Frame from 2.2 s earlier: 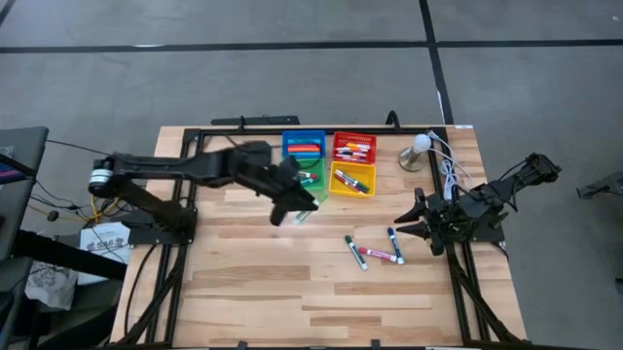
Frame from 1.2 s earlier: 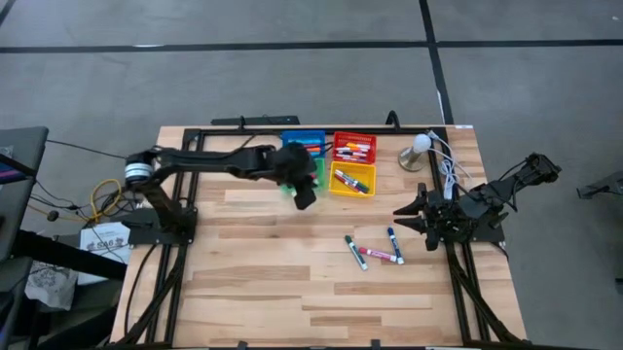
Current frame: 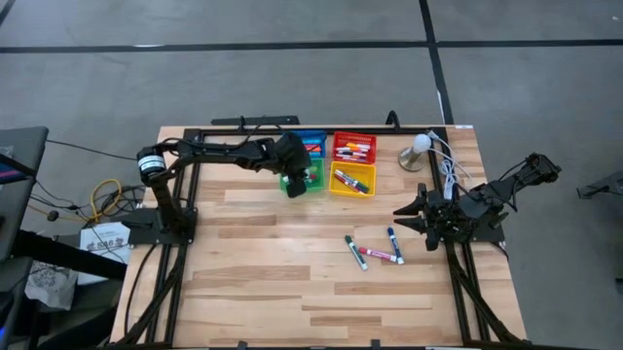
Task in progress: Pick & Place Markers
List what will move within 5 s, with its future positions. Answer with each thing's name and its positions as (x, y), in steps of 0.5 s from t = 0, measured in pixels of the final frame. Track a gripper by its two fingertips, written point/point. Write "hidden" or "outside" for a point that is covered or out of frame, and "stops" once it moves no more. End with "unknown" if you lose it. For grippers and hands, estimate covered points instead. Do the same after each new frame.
robot's left gripper: (306, 171)/(307, 175) (306, 175)/(306, 180) (307, 162)/(310, 173) (282, 150)/(284, 160) (269, 211)/(268, 224) (267, 216)/(268, 226) (265, 203)/(268, 211) (264, 198)/(269, 206) stops
robot's right gripper: (394, 221)/(393, 215) (394, 221)/(393, 215) (394, 221)/(393, 215) (394, 220)/(393, 216) (395, 226)/(394, 221) (397, 237)/(395, 232) (404, 251)/(406, 246) (399, 250)/(406, 244) (393, 243)/(404, 236) stops

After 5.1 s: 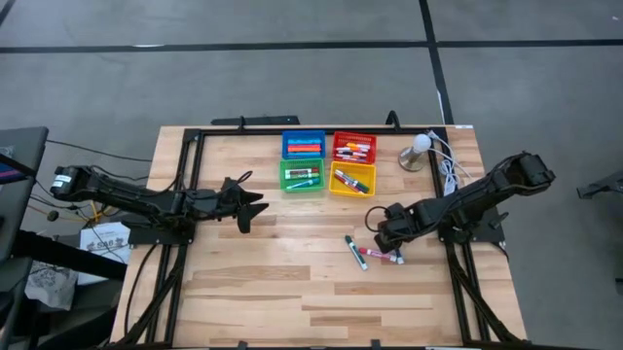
blue marker: (395, 245) (403, 242) (394, 241) (371, 230) (337, 203) (319, 185) (317, 183) (317, 183) (318, 184) (318, 188) (307, 179)
robot's left gripper: (265, 197)/(269, 205) (265, 197)/(269, 205) (266, 196)/(269, 205) (267, 194)/(270, 203) (269, 195)/(271, 203) (272, 195)/(271, 202) (301, 185)/(301, 192) (320, 186)/(321, 194) (327, 188)/(327, 194) (327, 194)/(327, 196) (321, 192)/(322, 194)
robot's right gripper: (390, 241)/(400, 235) (394, 237)/(397, 235) (389, 236)/(392, 234) (367, 229)/(369, 227) (329, 199)/(331, 197) (315, 176)/(315, 174) (314, 173)/(315, 171) (314, 176)/(314, 174) (314, 175)/(314, 174) (314, 178)/(314, 175) (320, 182)/(321, 176)

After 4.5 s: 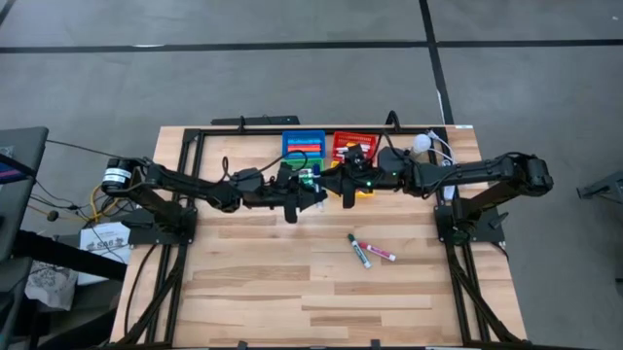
blue marker: (318, 188) (307, 179) (299, 172) (304, 170) (303, 175) (302, 178) stops
robot's left gripper: (327, 194)/(327, 196) (321, 192)/(322, 194) (300, 178)/(302, 181) (309, 172)/(310, 175) (304, 174)/(304, 177) (299, 180)/(300, 183) (300, 176)/(300, 184) (302, 157)/(306, 168) (313, 188)/(315, 200) (309, 211)/(312, 221) (303, 216)/(306, 224)
robot's right gripper: (314, 178)/(314, 175) (320, 182)/(321, 176) (347, 173)/(348, 168) (368, 178)/(368, 172) (376, 176)/(376, 171) (377, 175)/(376, 170) (376, 175)/(376, 170) (374, 188)/(373, 183) (380, 221)/(377, 214) (383, 247)/(380, 240) (387, 259)/(386, 247)

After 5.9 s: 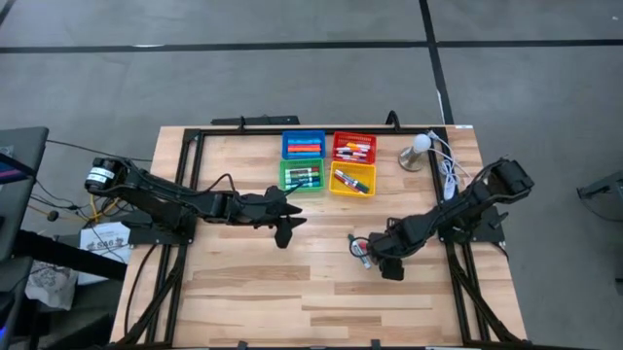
pink marker: (377, 251) (376, 247) (370, 235) (355, 220) (342, 203) (329, 185) (321, 179) (316, 181) (315, 179) (312, 178) (309, 176)
robot's left gripper: (303, 212)/(307, 221) (303, 212)/(307, 221) (303, 212)/(307, 220) (313, 203)/(315, 211) (315, 188)/(316, 194) (314, 179)/(315, 185) (314, 178)/(314, 183) (315, 182)/(315, 188) (313, 184)/(313, 189) (314, 182)/(314, 188) (314, 178)/(314, 184)
robot's right gripper: (386, 259)/(387, 247) (387, 251)/(388, 247) (387, 241)/(388, 238) (351, 230)/(352, 227) (332, 205)/(332, 202) (331, 195)/(331, 193) (315, 200)/(315, 198) (314, 197)/(313, 195) (319, 195)/(319, 192) (314, 196)/(313, 194) (308, 193)/(307, 191)

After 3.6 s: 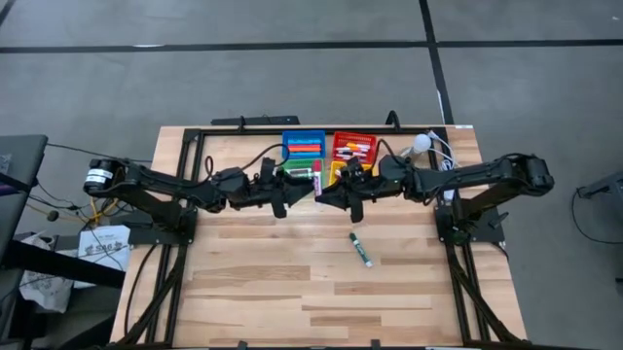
pink marker: (317, 181) (314, 179) (311, 177) (308, 176) (307, 177) (304, 175) (298, 172) (300, 170) (301, 173) stops
robot's left gripper: (314, 183)/(315, 189) (314, 185)/(314, 190) (314, 179)/(314, 186) (314, 178)/(314, 185) (314, 179)/(314, 181) (311, 165)/(311, 168) (304, 178)/(305, 181) (306, 167)/(306, 172) (302, 173)/(302, 177) (301, 177)/(300, 181) (301, 176)/(300, 181)
robot's right gripper: (315, 196)/(315, 194) (317, 196)/(316, 193) (313, 195)/(312, 193) (306, 194)/(306, 192) (305, 195)/(305, 193) (317, 206)/(315, 200) (342, 200)/(342, 194) (350, 197)/(351, 191) (362, 188)/(363, 183) stops

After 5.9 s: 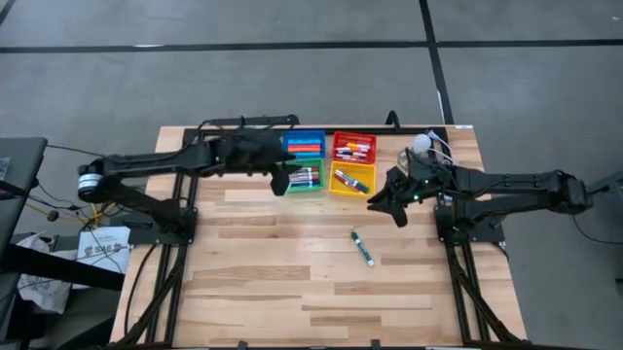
robot's left gripper: (297, 158)/(302, 167) (302, 211)/(304, 221) (296, 213)/(299, 222) (289, 201)/(294, 209) stops
robot's right gripper: (367, 207)/(367, 201) (376, 246)/(374, 240) (378, 262)/(377, 257) (361, 261)/(362, 254) (352, 263)/(354, 255) (364, 248)/(372, 239) (361, 253)/(370, 243) (360, 255)/(370, 246) (360, 255)/(369, 246) (361, 256)/(370, 247) (363, 257)/(365, 255)

